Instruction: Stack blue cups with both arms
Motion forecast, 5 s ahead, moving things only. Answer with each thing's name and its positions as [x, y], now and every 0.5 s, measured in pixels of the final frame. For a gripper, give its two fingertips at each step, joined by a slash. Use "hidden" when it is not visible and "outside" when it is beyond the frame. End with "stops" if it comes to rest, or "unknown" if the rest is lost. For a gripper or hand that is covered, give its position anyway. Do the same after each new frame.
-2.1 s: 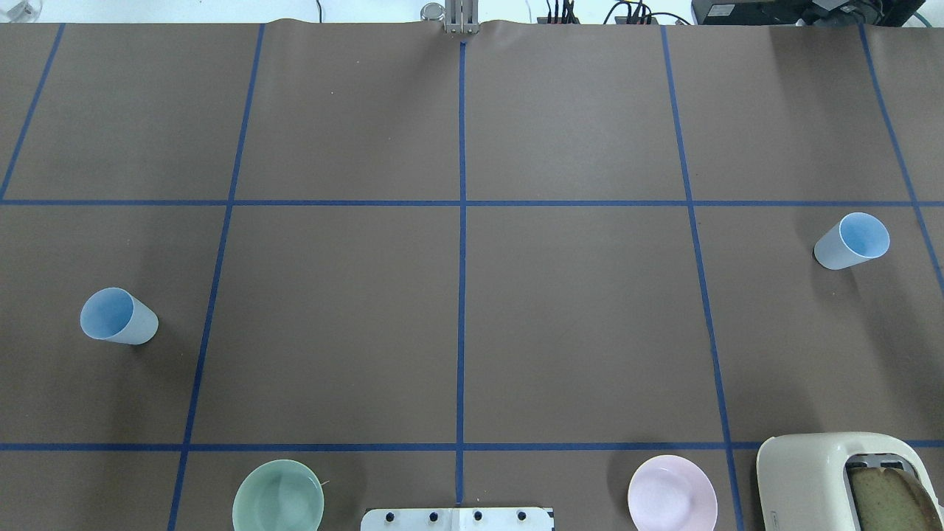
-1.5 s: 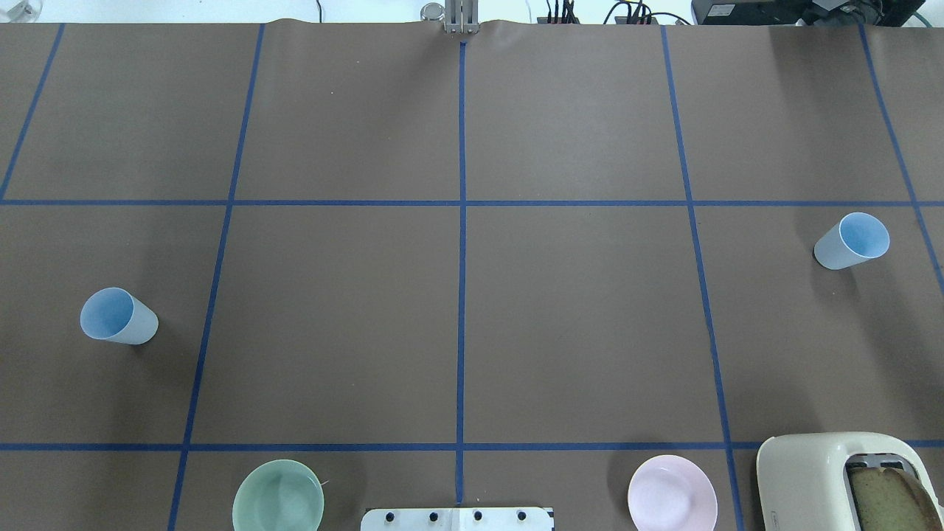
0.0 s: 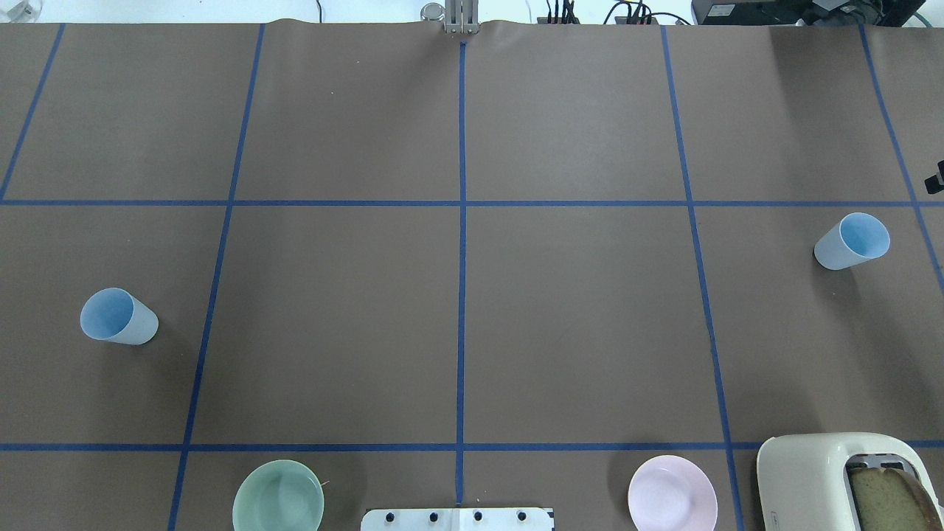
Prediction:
light blue cup: [118, 317] [118, 317] [118, 317] [118, 317] [118, 317] [118, 317] [118, 317] [117, 319] [137, 297] [178, 273] [235, 249]
robot's left gripper: outside [2, 243]/[59, 242] [38, 286]/[95, 286] [40, 294]/[98, 295] [48, 303]/[106, 306] [53, 313]/[110, 316] [69, 315]/[109, 318] [93, 316]/[95, 317] [106, 308]/[108, 308] [157, 255]/[160, 255] [209, 228]/[212, 228]
robot's right gripper: [929, 188]/outside [920, 194]/outside [914, 196]/outside [913, 195]/outside [911, 194]/outside [910, 192]/outside [909, 189]/outside [909, 189]/outside [912, 199]/outside [895, 211]/outside [878, 213]/[933, 209]

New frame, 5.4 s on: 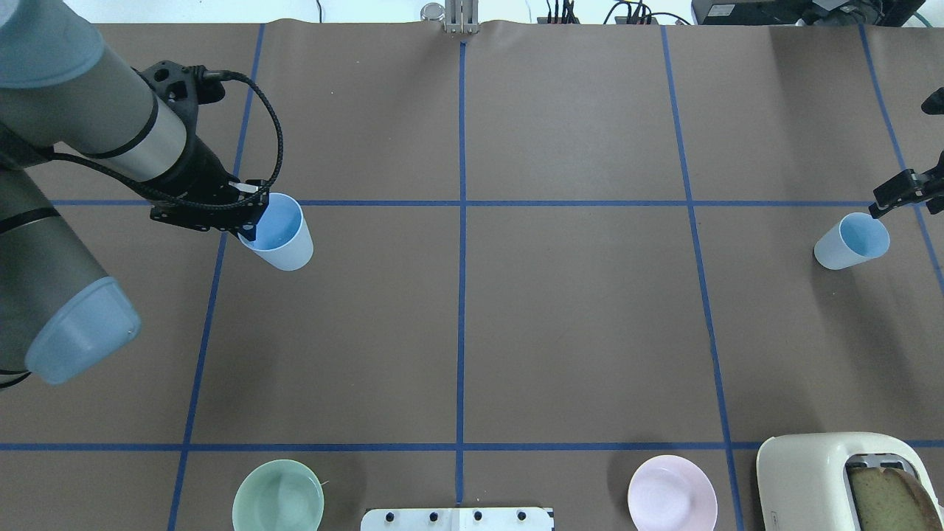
light blue cup: [276, 232] [307, 234] [312, 235] [313, 235] [313, 235] [324, 231] [367, 242] [410, 256] [437, 268] [456, 276] [453, 279]
light blue cup: [853, 240] [853, 240] [853, 240] [853, 240] [853, 240] [845, 231] [822, 203] [788, 174] [751, 154] [724, 138] [723, 138]
robot's left gripper: [249, 234]/[251, 234] [283, 237]/[285, 236] [285, 236]/[288, 236] [285, 236]/[288, 236] [285, 236]/[288, 236] [289, 235]/[292, 235] [340, 240]/[343, 239] [392, 262]/[394, 262] [427, 272]/[429, 272] stops
robot's right gripper: [874, 214]/[927, 209] [874, 220]/[927, 216] [867, 230]/[919, 226] [862, 233]/[914, 229] [866, 235]/[896, 232] [870, 227]/[872, 227] [849, 202]/[851, 202] [809, 155]/[811, 155] [764, 137]/[766, 137] [748, 134]/[751, 134] [748, 133]/[750, 134]

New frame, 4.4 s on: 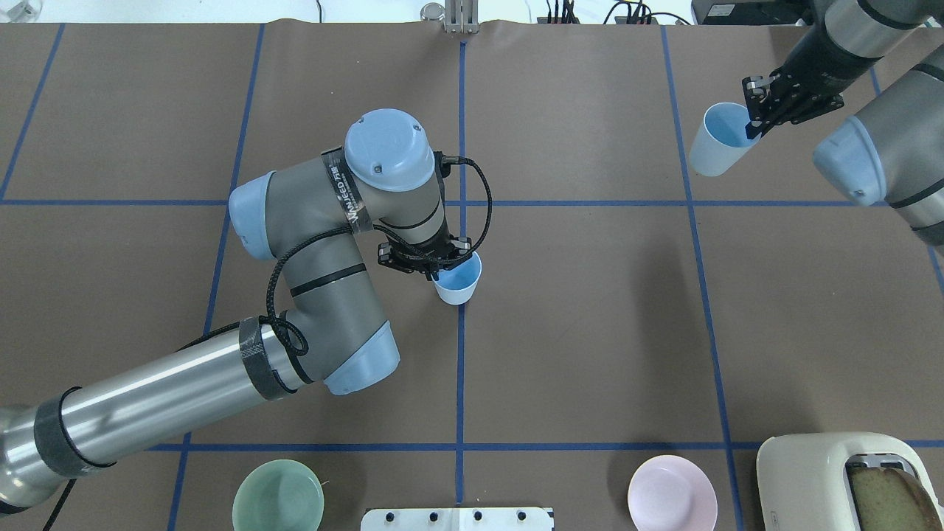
light blue cup: [724, 139] [723, 138] [718, 135] [679, 137] [603, 165] [530, 198] [480, 229] [461, 250] [452, 254] [450, 258] [450, 262]
robot's left gripper: [431, 274]/[433, 274] [430, 276]/[433, 276] [421, 275]/[446, 275] [366, 251]/[425, 253] [225, 194]/[287, 202] [89, 163]/[149, 180] [27, 158]/[86, 181] [5, 157]/[64, 181] stops
robot's right gripper: [749, 134]/[751, 135] [748, 133]/[750, 134] [746, 131]/[748, 132] [709, 130]/[711, 130] [628, 165]/[631, 166] [552, 203]/[555, 204] [504, 235]/[507, 236] [489, 257]/[491, 258] [477, 255]/[479, 256] [476, 259]/[478, 260] [476, 265]/[478, 265]

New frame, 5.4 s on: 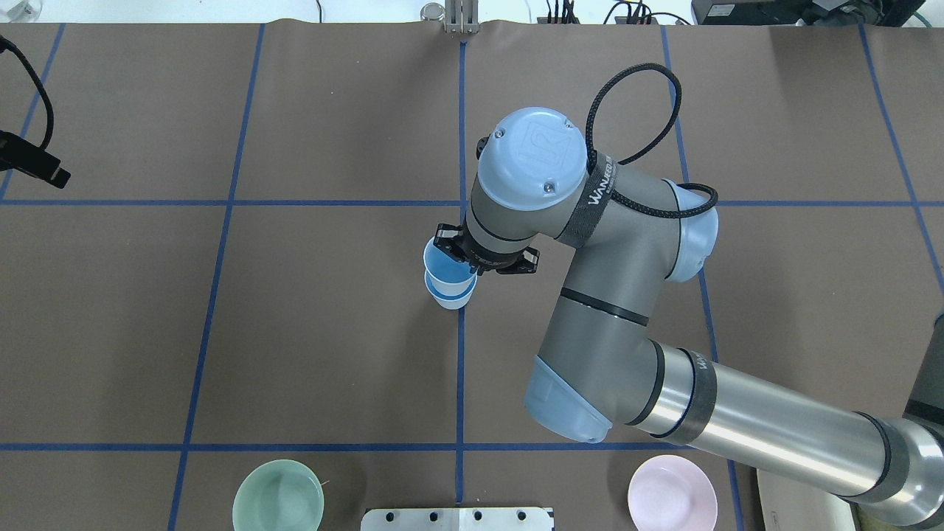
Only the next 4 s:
robot's left gripper: [2, 156]/[62, 180] [3, 157]/[63, 180] [3, 157]/[62, 181] [3, 157]/[62, 180] outside/[34, 175] outside outside outside outside
robot's right gripper: [476, 267]/[478, 268] [475, 268]/[477, 269] [474, 267]/[478, 268] [453, 255]/[503, 267] [521, 190]/[582, 198] [675, 135]/[735, 131] [817, 106]/[870, 97] [934, 99]/outside outside

